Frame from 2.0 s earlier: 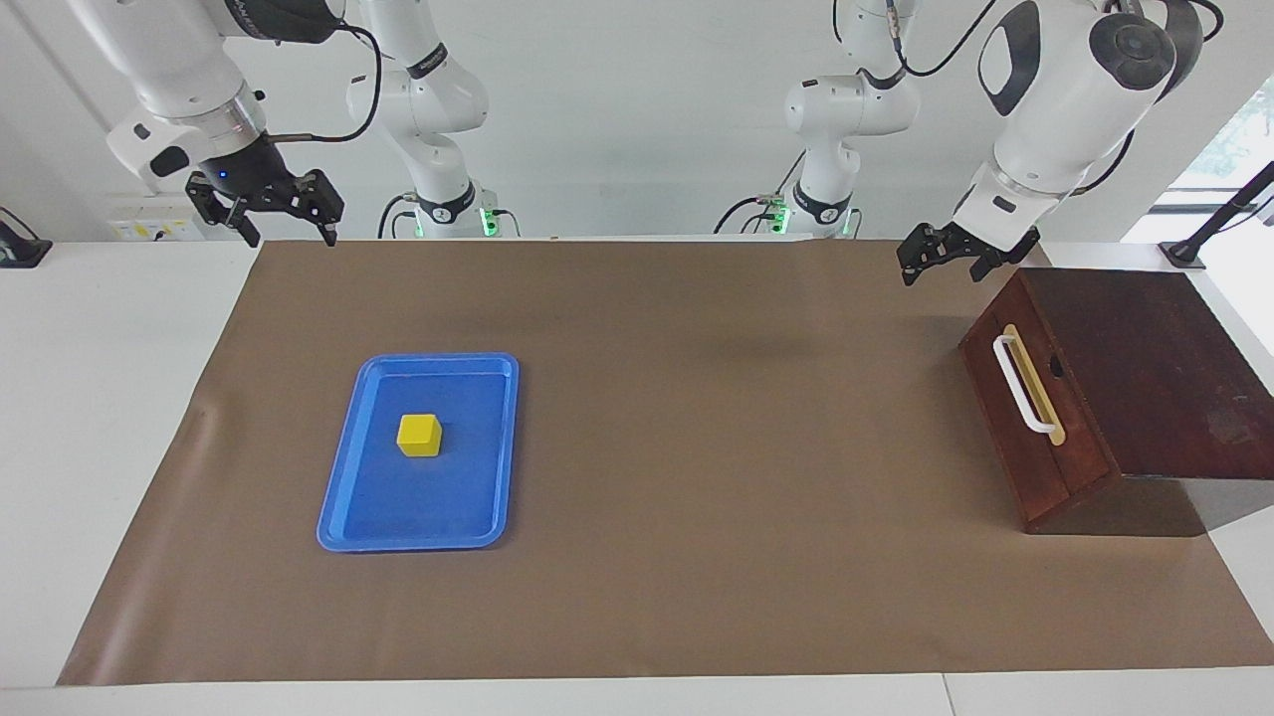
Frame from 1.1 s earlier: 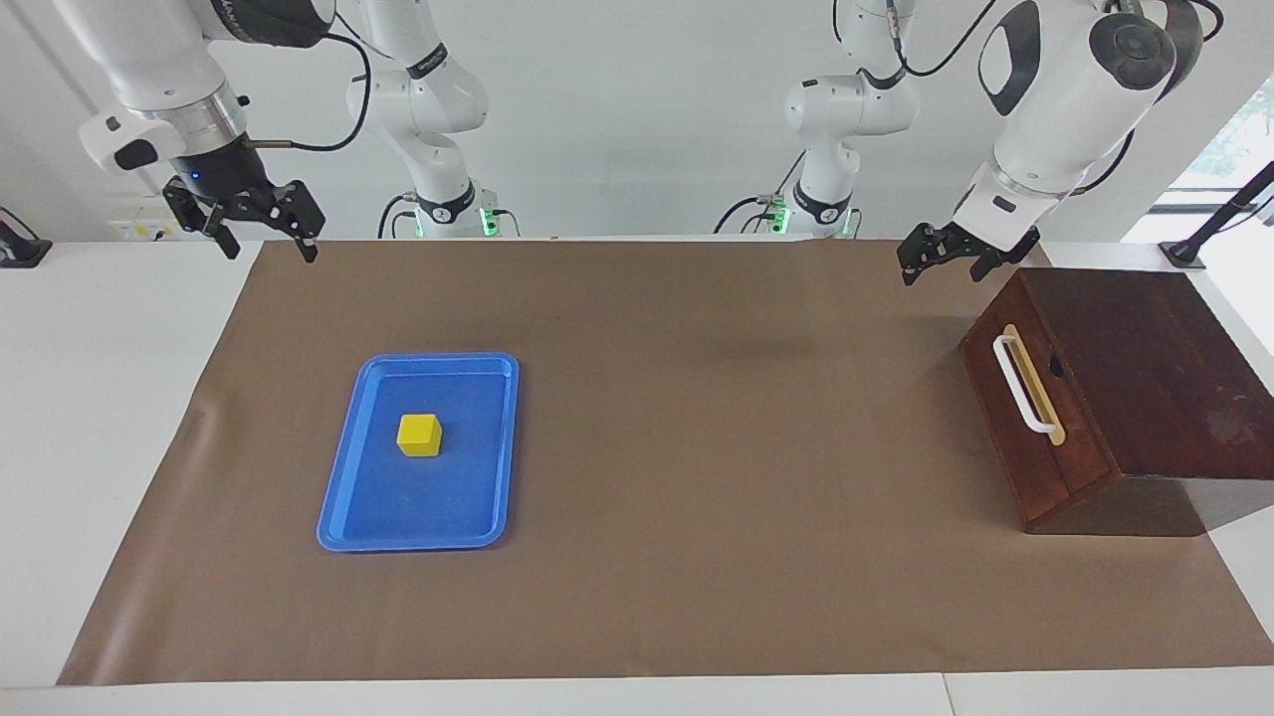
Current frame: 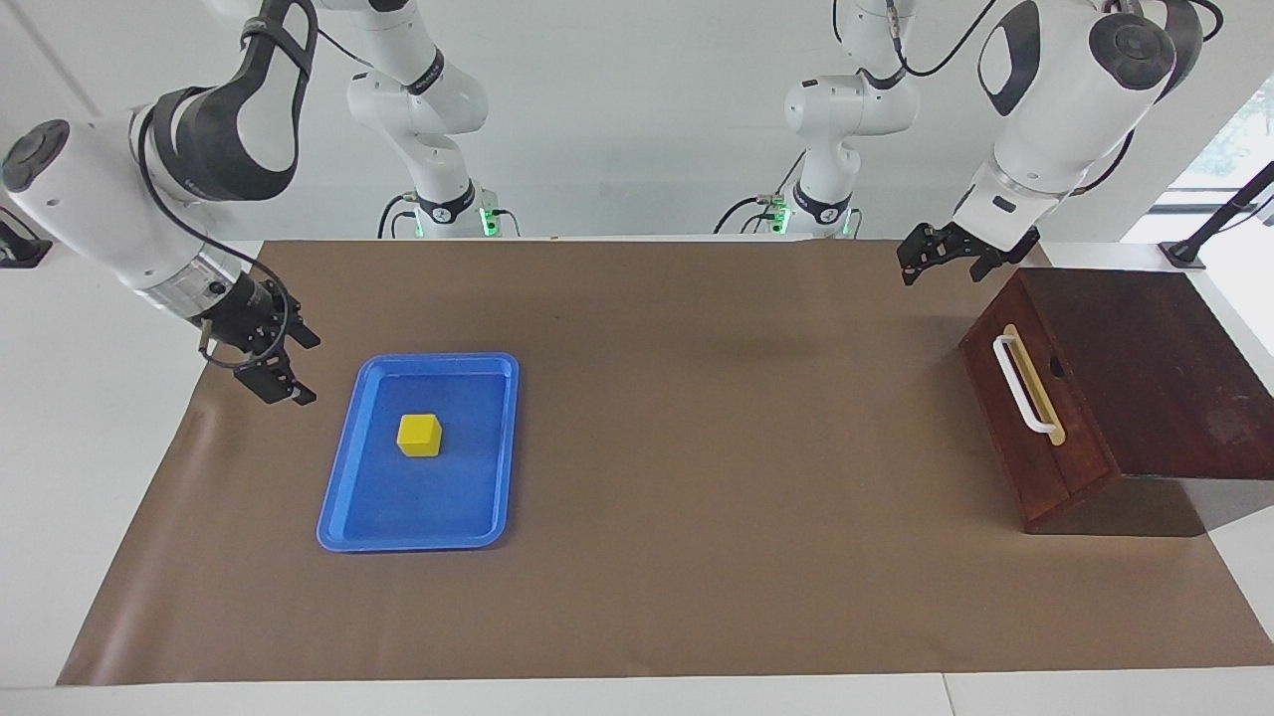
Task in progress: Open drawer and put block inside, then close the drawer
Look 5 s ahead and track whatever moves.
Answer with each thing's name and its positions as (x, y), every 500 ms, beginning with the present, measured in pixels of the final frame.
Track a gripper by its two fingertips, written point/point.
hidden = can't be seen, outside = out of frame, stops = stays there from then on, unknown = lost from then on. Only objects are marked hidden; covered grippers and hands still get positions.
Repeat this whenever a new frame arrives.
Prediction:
yellow block: (418, 434) (418, 434) (418, 434) (418, 434) (418, 434) (418, 434) (418, 434) (422, 437) (434, 445) (442, 447) (490, 442)
wooden drawer with white handle: (1101, 390) (1101, 390) (1101, 390) (1101, 390) (1101, 390) (1097, 390) (1080, 392) (1020, 394) (987, 398) stops
robot's left gripper: (911, 280)/(974, 276) (911, 290)/(976, 285) (934, 345)/(1003, 334) (965, 403)/(1029, 388) (969, 407)/(1032, 392) (961, 413)/(1022, 396) (937, 420)/(996, 401) (870, 424)/(927, 407) (832, 426)/(887, 410) (831, 425)/(886, 408) (842, 413)/(897, 392)
robot's right gripper: (314, 348)/(310, 400) (342, 368)/(327, 421) (372, 383)/(362, 434) (379, 405)/(369, 454) (390, 413)/(381, 462) (409, 418)/(401, 467) (412, 420)/(403, 466) (418, 431)/(413, 459) (428, 439)/(425, 467) (425, 439)/(419, 471) (516, 433)/(512, 468)

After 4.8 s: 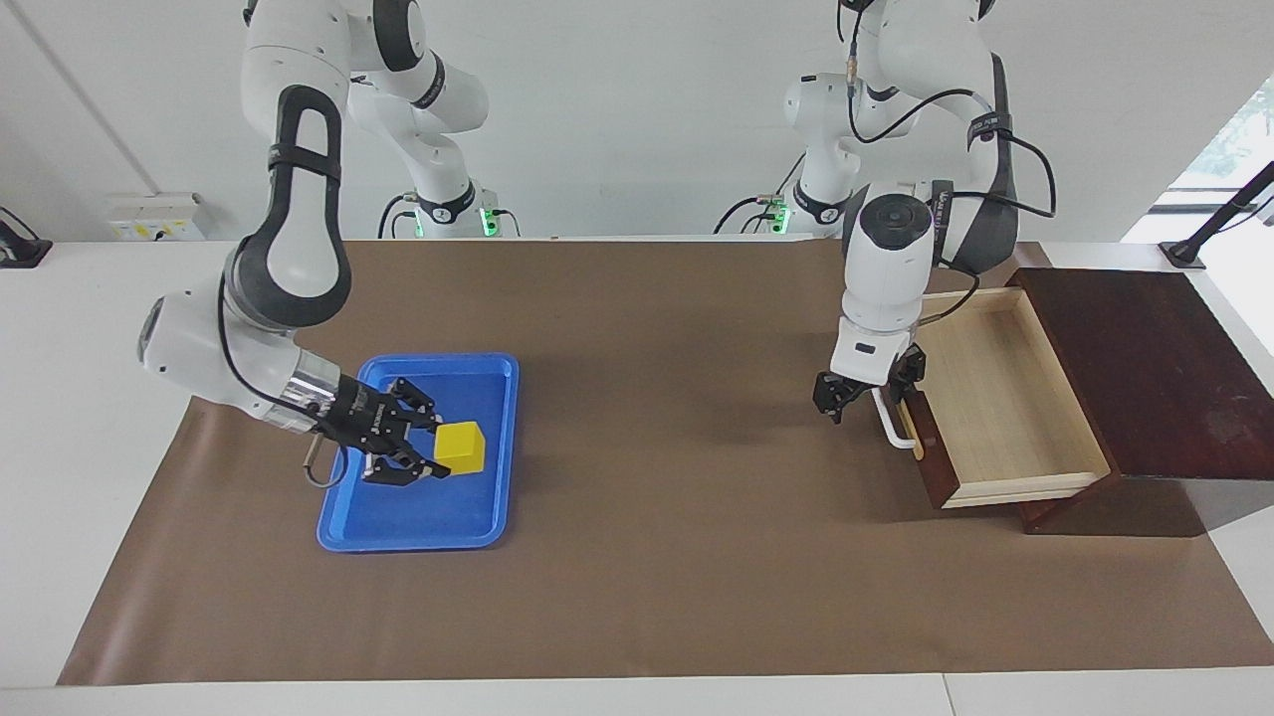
yellow block: (458, 447) (558, 429) (638, 421) (677, 417) (686, 414) (687, 414) (687, 414) (687, 414) (689, 414) (795, 386) (927, 398)
robot's left gripper: (842, 417)/(897, 398) (836, 400)/(877, 366) (824, 407)/(823, 352) (734, 419)/(728, 363) (720, 446)/(703, 391) (707, 448)/(691, 393) (702, 440)/(693, 406) (702, 440)/(693, 406) (715, 432)/(706, 399) (815, 410)/(807, 374) (964, 421)/(948, 384)
robot's right gripper: (481, 437)/(476, 471) (583, 418)/(579, 453) (648, 410)/(644, 444) (659, 410)/(655, 444) (676, 403)/(672, 436) (676, 403)/(672, 437) (675, 405)/(672, 439) (675, 405)/(671, 439) (616, 402)/(603, 459) (444, 362)/(450, 413) (333, 277)/(375, 309)

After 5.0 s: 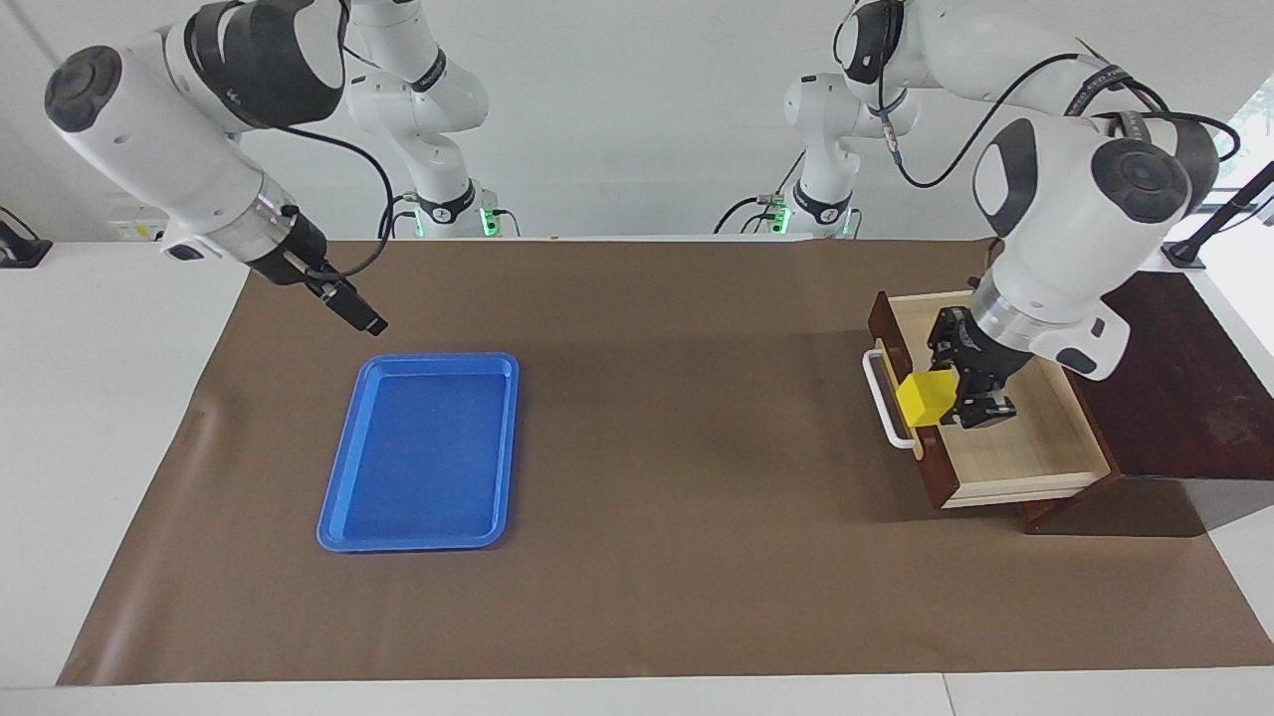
yellow block: (926, 398) (959, 391) (985, 385) (972, 381) (965, 382) (965, 382) (966, 382) (970, 382) (977, 384) hidden hidden
wooden drawer with white handle: (987, 398) (987, 398) (987, 398) (987, 398) (987, 398) (987, 398) (988, 398) (991, 398) (1009, 397) (1081, 393) (1101, 392)
robot's left gripper: (961, 421)/(945, 384) (996, 425)/(982, 390) (1007, 406)/(994, 374) (986, 401)/(974, 371) (1000, 400)/(977, 349) (874, 393)/(858, 341) (903, 414)/(884, 364) (921, 418)/(900, 368) (951, 415)/(930, 364) (1040, 411)/(1015, 360) (1068, 406)/(1044, 355)
robot's right gripper: (335, 280)/(376, 312) (280, 269)/(347, 271) (278, 282)/(347, 280) (270, 280)/(339, 280) (264, 285)/(335, 285) stops

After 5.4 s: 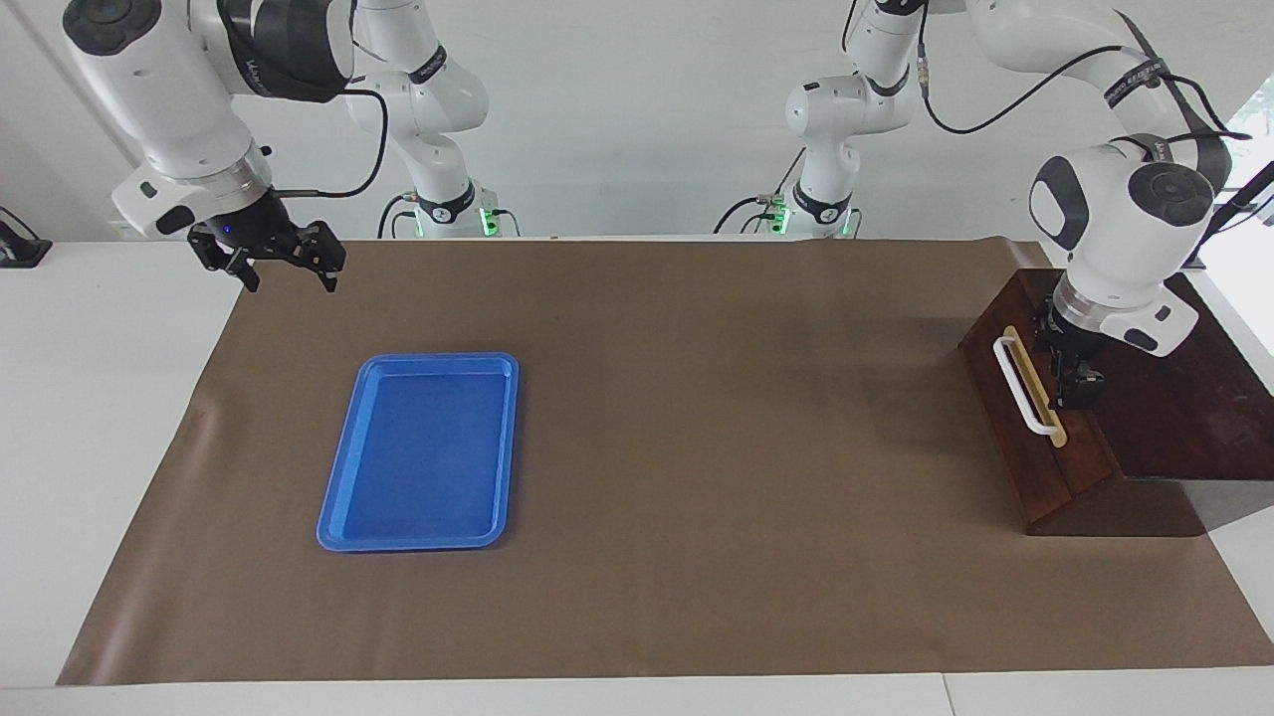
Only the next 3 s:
robot's left gripper: (1045, 403)/(1032, 351) (988, 355)/(1003, 309) (939, 297)/(992, 275) (922, 296)/(979, 282) (932, 288)/(993, 279) (936, 292)/(997, 284) (939, 297)/(1000, 288)

